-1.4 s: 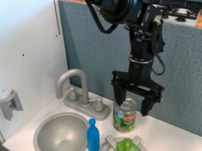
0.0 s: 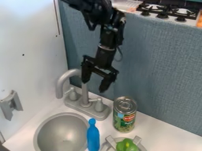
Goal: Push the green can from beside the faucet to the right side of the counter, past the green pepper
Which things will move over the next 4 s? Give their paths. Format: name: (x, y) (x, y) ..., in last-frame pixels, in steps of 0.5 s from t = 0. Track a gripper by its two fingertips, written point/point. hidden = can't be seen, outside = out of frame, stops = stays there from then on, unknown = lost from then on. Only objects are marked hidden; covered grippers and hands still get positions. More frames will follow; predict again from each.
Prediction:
green food can: (125, 115) (125, 115) (125, 115) (125, 115) (128, 117) (133, 119) (169, 136) (182, 142) (182, 142)
black robot gripper: (85, 83)/(101, 92) (86, 88)/(101, 98) (86, 92)/(101, 101) (88, 93)/(104, 101) (96, 96)/(111, 104) (104, 100)/(118, 108) (135, 117)/(152, 125) (139, 119)/(159, 126) (124, 107)/(146, 113)

